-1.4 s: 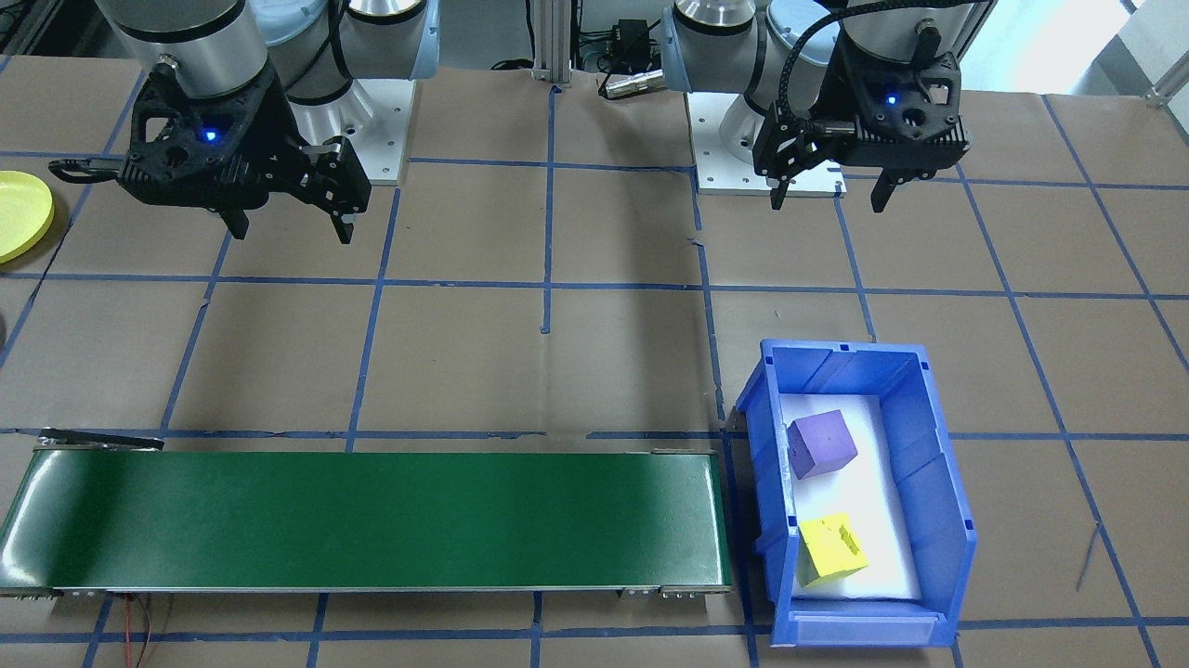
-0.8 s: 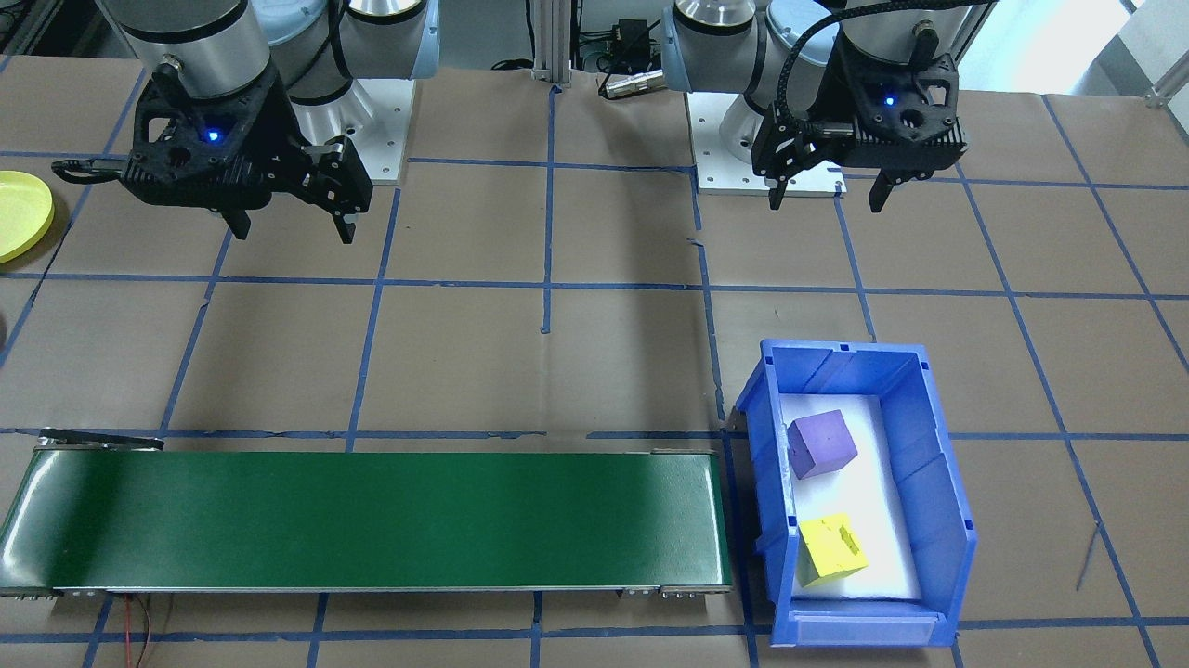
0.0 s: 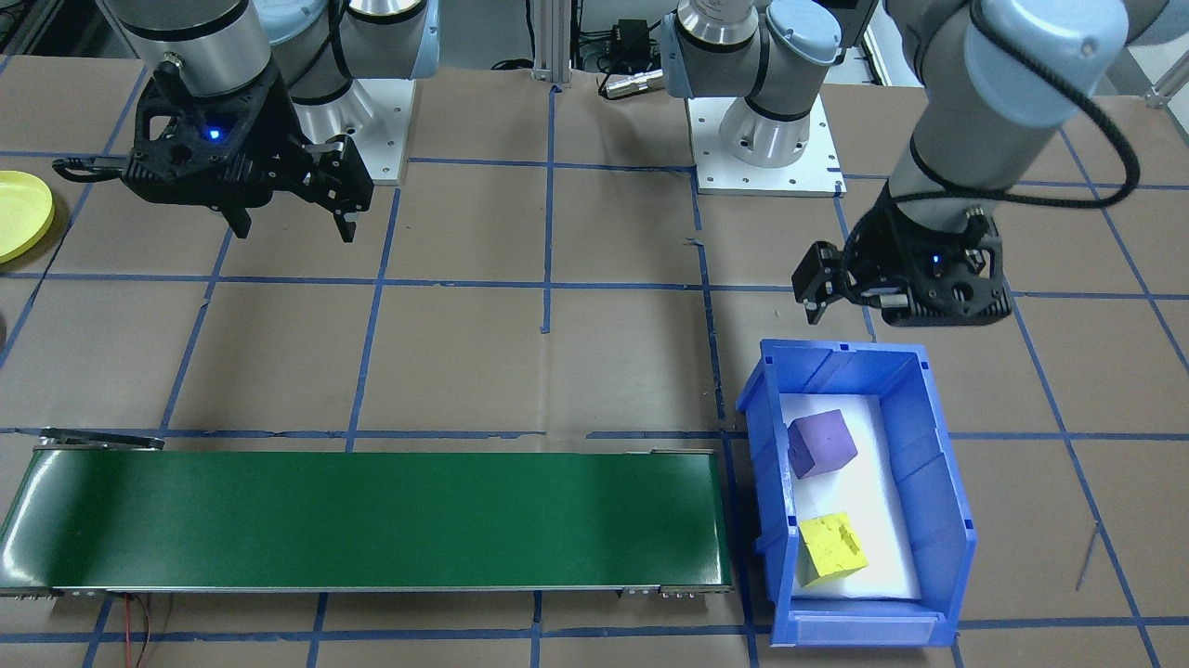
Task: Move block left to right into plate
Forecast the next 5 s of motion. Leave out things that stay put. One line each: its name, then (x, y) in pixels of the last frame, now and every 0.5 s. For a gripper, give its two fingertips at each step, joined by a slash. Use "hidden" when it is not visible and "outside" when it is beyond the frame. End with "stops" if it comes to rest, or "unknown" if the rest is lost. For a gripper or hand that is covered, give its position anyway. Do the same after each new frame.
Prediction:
purple block: (821, 443) (821, 443) (821, 443) (822, 445) (824, 447) (826, 449) (801, 457) (767, 467) (726, 482) (672, 505) (645, 505)
robot's left gripper: (903, 313)/(815, 315) (899, 413)/(823, 425) (878, 425)/(810, 440) (871, 429)/(807, 446) (848, 440)/(807, 453) (833, 446)/(818, 451) (865, 450)/(849, 456) (838, 446)/(817, 450) (732, 479)/(704, 480) (710, 499)/(638, 497) (706, 494)/(627, 492)
robot's right gripper: (347, 235)/(249, 231) (345, 235)/(248, 231) (345, 235)/(247, 231) (345, 235)/(248, 231) (345, 236)/(248, 232) (346, 236)/(249, 232) (348, 236)/(251, 232) (347, 237)/(250, 233) (345, 238)/(248, 234) (340, 248)/(243, 243) (345, 301)/(251, 293)

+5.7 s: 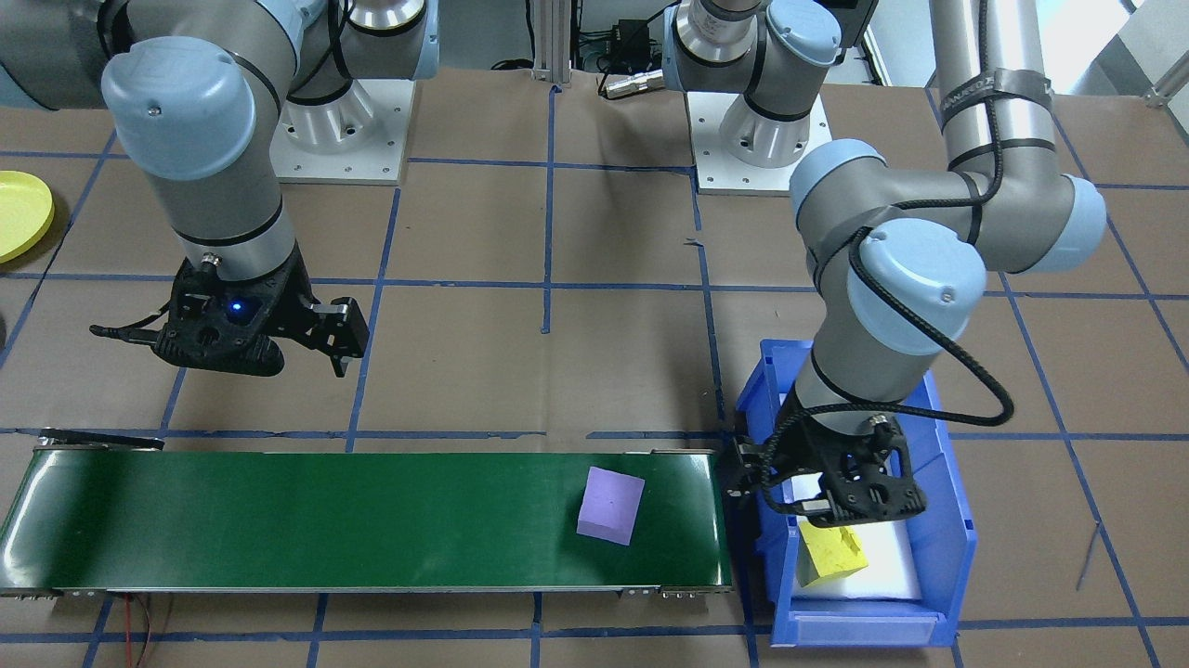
purple block: (609, 505) (581, 505) (552, 505) (521, 505) (493, 505) (464, 505) (432, 505) (401, 506) (370, 506) (340, 505) (310, 505)
yellow block: (830, 547) (830, 547) (830, 547) (830, 547) (837, 546) (843, 543) (834, 512) (825, 482) (770, 477) (674, 495) (650, 499)
robot's left gripper: (824, 493)/(742, 502) (885, 517)/(811, 533) (874, 547)/(810, 571) (875, 546)/(815, 571) (862, 540)/(817, 560) (848, 545)/(828, 553) (865, 536)/(845, 544) (878, 479)/(860, 486) (751, 451)/(729, 453) (678, 490)/(656, 489) (692, 499)/(617, 494)
robot's right gripper: (340, 369)/(251, 358) (312, 376)/(220, 362) (290, 385)/(198, 369) (271, 449)/(175, 435) (330, 441)/(244, 436) (303, 490)/(225, 494) (236, 503)/(171, 511) (241, 496)/(178, 504) stops

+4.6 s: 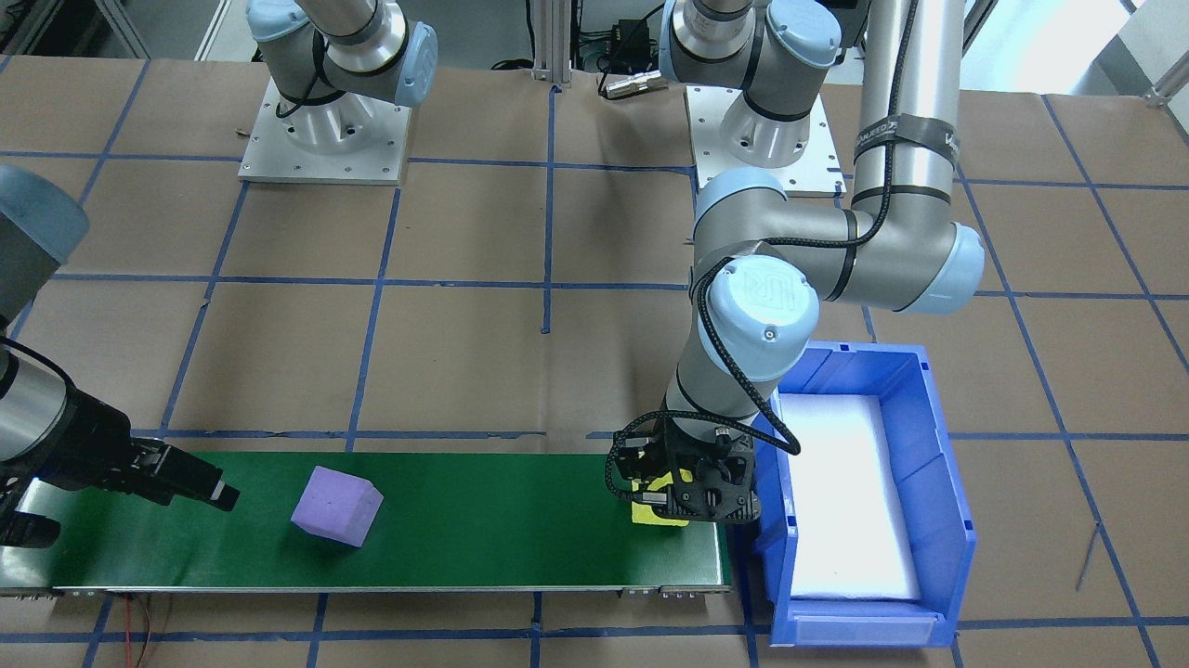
purple block: (336, 505) (306, 505) (277, 505) (248, 506) (221, 507) (184, 502) (111, 468) (2, 384) hidden hidden hidden
yellow block: (661, 497) (648, 499) (635, 500) (611, 501) (577, 501) (545, 501) (516, 501) (484, 501) (456, 501) (428, 501) (399, 501)
robot's left gripper: (676, 492)/(651, 491) (692, 500)/(615, 495) (692, 503)/(615, 497) (720, 458)/(636, 453) (821, 363)/(732, 366) (864, 227)/(770, 231) (862, 219)/(767, 221) stops
robot's right gripper: (236, 503)/(178, 497) (241, 503)/(183, 498) (243, 507)/(187, 499) (243, 510)/(187, 501) (244, 514)/(197, 506) (218, 511)/(193, 507) (140, 474)/(109, 473) outside outside outside outside

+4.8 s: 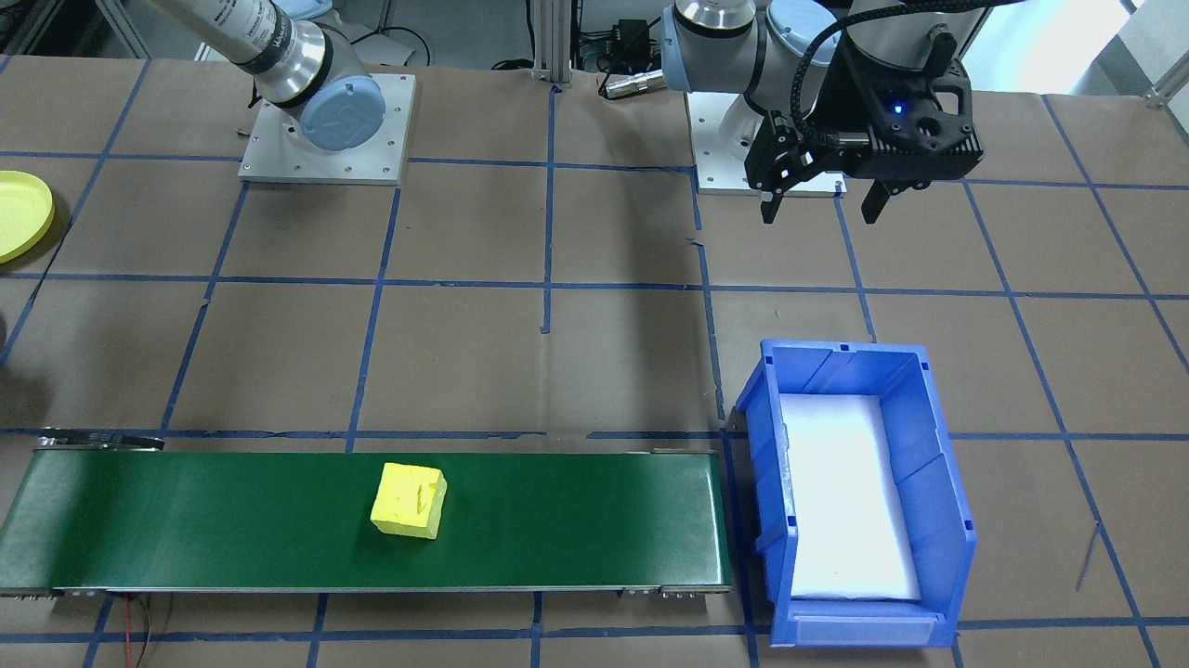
yellow block: (409, 501) (379, 501) (348, 501) (318, 501) (287, 502) (245, 504) (177, 501) (134, 499) hidden hidden hidden
robot's right gripper: outside outside (86, 448)/(7, 464) (251, 473)/(177, 485) (297, 486)/(225, 497) (297, 501)/(231, 512) (257, 506)/(222, 511) (61, 477)/(21, 485) outside outside outside

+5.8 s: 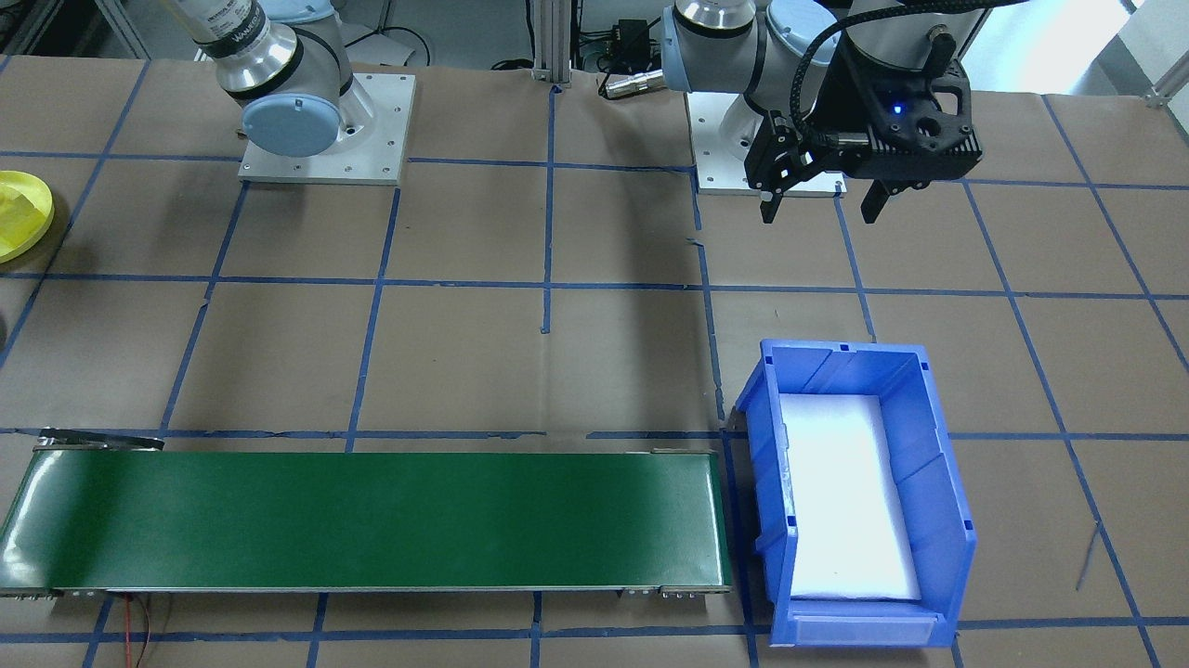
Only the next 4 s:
robot's right gripper: outside outside outside outside (92, 292)/(27, 358) (277, 291)/(221, 358) (361, 283)/(286, 338) (364, 277)/(267, 306) (342, 254)/(240, 263)

